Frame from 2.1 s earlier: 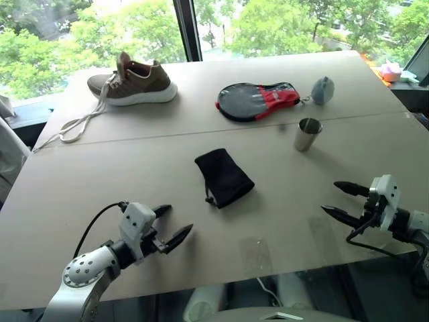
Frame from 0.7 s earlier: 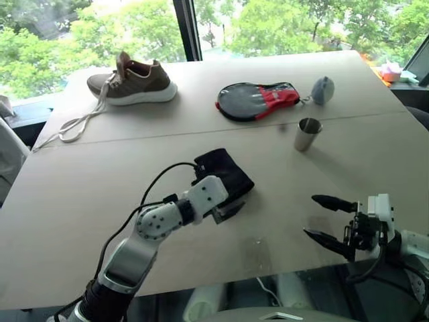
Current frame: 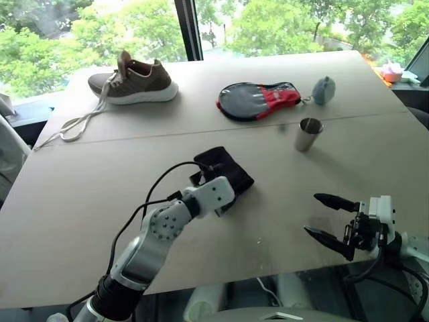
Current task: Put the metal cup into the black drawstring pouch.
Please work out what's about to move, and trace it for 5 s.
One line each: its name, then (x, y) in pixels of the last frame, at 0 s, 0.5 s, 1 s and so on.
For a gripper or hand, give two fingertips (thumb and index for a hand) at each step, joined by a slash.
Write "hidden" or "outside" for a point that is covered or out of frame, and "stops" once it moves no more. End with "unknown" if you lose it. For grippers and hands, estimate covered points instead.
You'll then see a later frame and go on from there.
black drawstring pouch: (223, 176) (213, 157) (212, 152) (226, 150) (231, 135) (234, 136) (239, 133) (241, 127) (241, 122) (244, 124) (247, 129)
metal cup: (308, 134) (308, 134) (308, 134) (308, 134) (308, 134) (311, 136) (289, 112) (268, 109) (261, 130) hidden hidden
left gripper: (229, 182)/(235, 189) (214, 170)/(217, 174) (211, 162)/(214, 166) (219, 153)/(222, 157) (225, 131)/(227, 135) (229, 134)/(231, 138) (234, 131)/(236, 135) (241, 127)/(243, 131) (249, 126)/(251, 130) (257, 128)/(259, 132) (261, 128)/(263, 132)
right gripper: (314, 195)/(303, 227) (314, 195)/(304, 226) (315, 187)/(302, 216) (320, 157)/(302, 182) (326, 111)/(310, 138) (305, 127)/(302, 149) (284, 111)/(279, 126) (264, 110)/(259, 122) (256, 130)/(252, 141) (250, 129)/(248, 138) (245, 135)/(244, 145)

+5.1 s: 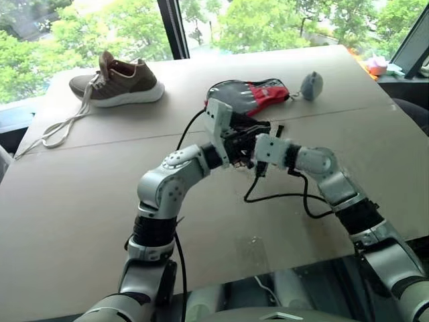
black drawstring pouch: (248, 129) (248, 129) (251, 139) (253, 143) (255, 143) (256, 140) (257, 138) (257, 152) (255, 159) (252, 160) (242, 164)
left gripper: (261, 128)/(263, 132) (263, 130)/(265, 135) (260, 129)/(262, 133) (255, 130)/(257, 134) (255, 129)/(257, 134) (256, 128)/(258, 133) (257, 127)/(259, 132) (235, 130)/(248, 136) (212, 131)/(234, 137) (194, 132)/(217, 137) (177, 131)/(199, 141)
right gripper: (245, 136)/(243, 147) (246, 133)/(244, 141) (243, 137)/(242, 145) (255, 127)/(253, 133) (265, 134)/(261, 139) (274, 145)/(269, 151) (283, 156)/(278, 162) (290, 161)/(285, 167) (290, 159)/(285, 166) (277, 148)/(273, 155) (269, 148)/(264, 154)

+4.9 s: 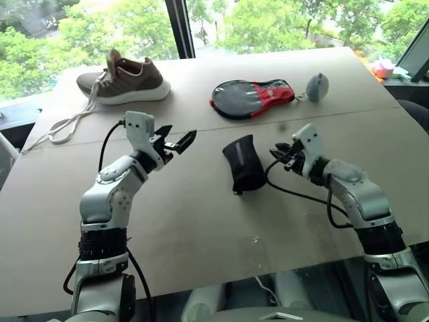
black drawstring pouch: (245, 164) (232, 166) (228, 167) (210, 167) (200, 168) (200, 168) (200, 168) (200, 168) (200, 168) (202, 168) (227, 158)
left gripper: (172, 125)/(197, 131) (195, 155)/(206, 181) (188, 161)/(195, 190) (183, 164)/(190, 193) (173, 161)/(182, 188) (147, 179)/(158, 207) (121, 197)/(134, 226) (115, 206)/(129, 236) (117, 200)/(131, 231) (117, 203)/(127, 236) (167, 159)/(179, 189)
right gripper: (275, 145)/(269, 150) (248, 159)/(246, 167) (238, 149)/(234, 156) (227, 158)/(224, 165) (222, 165)/(218, 172) (199, 182)/(193, 202) (177, 199)/(168, 232) (186, 196)/(176, 224) (186, 196)/(178, 215) (196, 197)/(194, 202) (222, 139)/(221, 143)

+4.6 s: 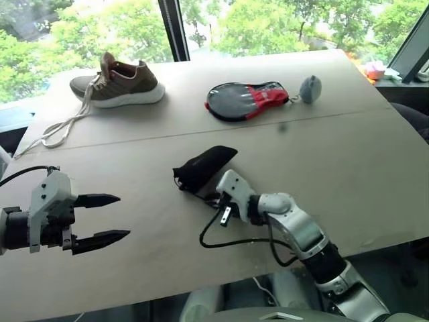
black drawstring pouch: (203, 168) (233, 155) (250, 147) (247, 146) (243, 145) (242, 144) (241, 146) (240, 147) (239, 147) (228, 148) (215, 157)
left gripper: (121, 199)/(131, 231) (178, 149)/(191, 178) (221, 114)/(237, 141) (243, 105)/(259, 133) (256, 112)/(268, 139) (256, 108)/(265, 124) (255, 115)/(257, 120) (255, 120)/(257, 124) (255, 131)/(257, 136) (231, 133)/(233, 137) (196, 148)/(206, 158)
right gripper: (205, 197)/(204, 202) (226, 124)/(225, 129) (237, 78)/(237, 82) (234, 69)/(233, 73) (229, 58)/(229, 62) (230, 58)/(229, 61) (241, 35)/(240, 38) (257, 0)/(256, 1) outside (294, 17)/(291, 21) (285, 40)/(282, 43)

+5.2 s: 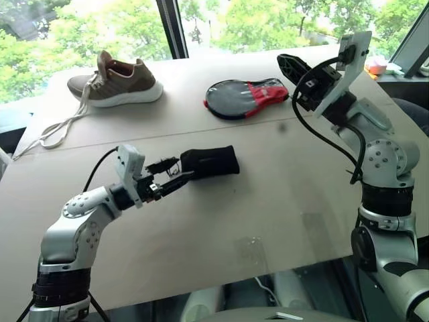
black drawstring pouch: (210, 162) (214, 163) (214, 163) (218, 162) (216, 160) (219, 151) (221, 142) (221, 141) (219, 144) (218, 141) (218, 138)
left gripper: (179, 158)/(194, 172) (130, 209)/(150, 225) (151, 209)/(172, 227) (146, 161)/(169, 183) (168, 149)/(182, 169) (191, 128)/(197, 140) (211, 103)/(212, 107) (223, 101)/(225, 105) (225, 101)/(227, 104) (227, 90)/(228, 93) (229, 79)/(230, 82)
right gripper: (280, 54)/(277, 58) (298, 163)/(296, 167) (309, 196)/(307, 200) (300, 191)/(298, 195) (298, 190)/(297, 194) (264, 161)/(263, 166) (224, 123)/(221, 128) (225, 107)/(218, 129) (216, 109)/(198, 123) (221, 104)/(203, 119) (226, 98)/(208, 116)

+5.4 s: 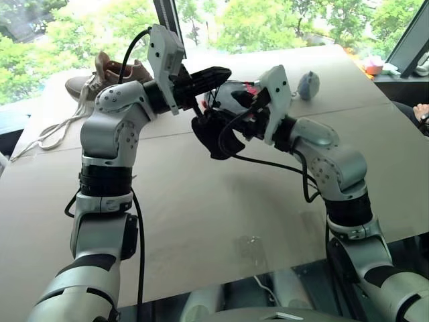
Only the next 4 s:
black drawstring pouch: (217, 135) (220, 132) (221, 136) (223, 158) (210, 160) (197, 161) (189, 162) stops
left gripper: (230, 70)/(231, 73) (232, 70)/(233, 73) (232, 70)/(233, 73) (227, 50)/(229, 54) (212, 84)/(215, 95) (196, 117)/(202, 136) (159, 136)/(173, 161) (127, 207)/(139, 232) (105, 224)/(128, 243)
right gripper: (231, 93)/(212, 113) (216, 98)/(202, 117) (217, 105)/(208, 112) (219, 127)/(216, 135) (244, 139)/(236, 151) (270, 151)/(257, 166) (286, 158)/(269, 176) (297, 171)/(282, 190) (320, 189)/(305, 212)
human hand: (414, 109)/(419, 120) (413, 109)/(418, 121) (414, 109)/(418, 121) (412, 109)/(418, 121) (414, 110)/(420, 122) (416, 111)/(422, 123) (419, 112)/(424, 125) (421, 114)/(426, 126) (416, 114)/(422, 126)

